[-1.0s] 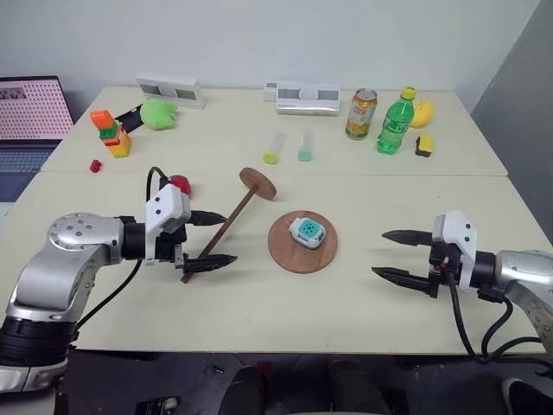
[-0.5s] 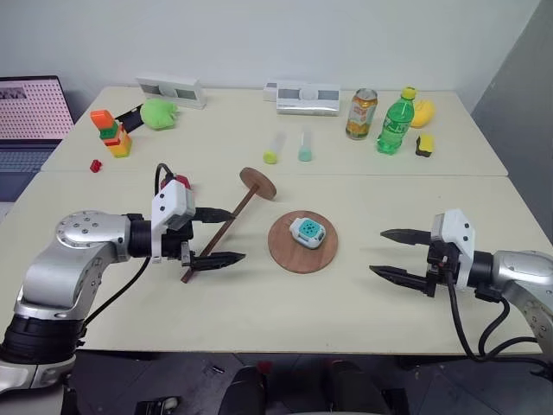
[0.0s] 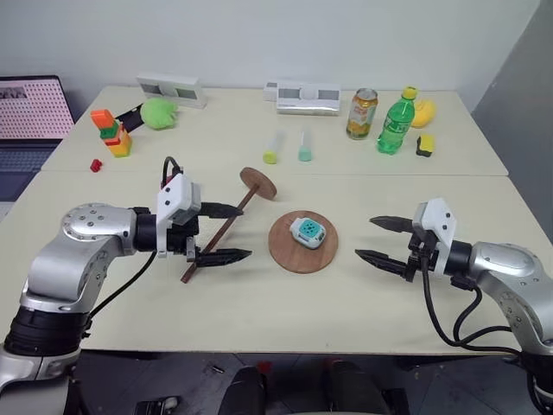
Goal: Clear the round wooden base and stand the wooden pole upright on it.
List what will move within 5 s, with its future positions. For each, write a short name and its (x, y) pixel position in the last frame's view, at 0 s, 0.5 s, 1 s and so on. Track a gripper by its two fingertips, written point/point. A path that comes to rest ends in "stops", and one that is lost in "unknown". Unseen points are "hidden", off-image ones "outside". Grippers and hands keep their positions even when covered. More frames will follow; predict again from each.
white and teal power adapter: (308, 233) (308, 233) (308, 231) (346, 209) (384, 188) (393, 183) (398, 182) (398, 182) (398, 182) (401, 183) (404, 183)
wooden pole with round top: (234, 215) (234, 215) (234, 215) (231, 216) (227, 216) (226, 216) (226, 216) (226, 216) (226, 216) (226, 164) (226, 98)
left gripper: (244, 213)/(252, 252) (248, 216)/(252, 258) (249, 219)/(254, 260) (250, 219)/(255, 260) (250, 219)/(256, 259) (242, 212)/(251, 249) (227, 200)/(241, 233) (221, 199)/(236, 222) (224, 213)/(234, 227) (230, 165)/(238, 175) (240, 106)/(244, 111)
right gripper: (369, 220)/(354, 251) (335, 210)/(321, 241) (314, 209)/(297, 238) (347, 192)/(335, 213) (380, 175)/(372, 189) (392, 167)/(377, 185) (404, 159)/(376, 187) (355, 198)/(343, 235) (326, 219)/(321, 259) (325, 216)/(317, 256) (324, 211)/(315, 250)

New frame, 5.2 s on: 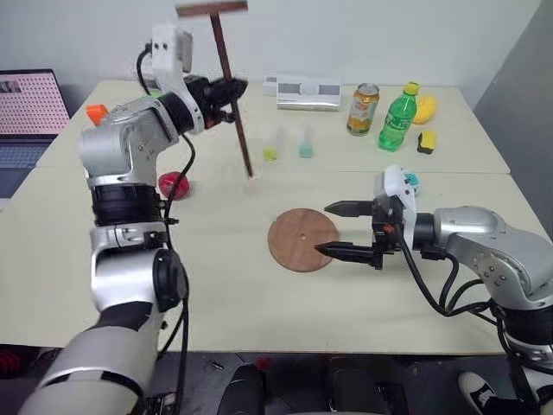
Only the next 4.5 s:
wooden pole with round top: (226, 72) (290, 117) (314, 165) (309, 168) (305, 170) (303, 172) (303, 175) (302, 178) (306, 177) (308, 176)
left gripper: (245, 82)/(247, 86) (310, 133)/(313, 139) (332, 176)/(335, 184) (325, 177)/(328, 185) (322, 178)/(325, 185) (320, 179)/(324, 187) (320, 183)/(323, 190) (320, 186)/(322, 194) (308, 186)/(316, 206) (300, 186)/(311, 214)
right gripper: (324, 208)/(314, 247) (331, 217)/(322, 258) (342, 224)/(332, 264) (347, 227)/(336, 264) stops

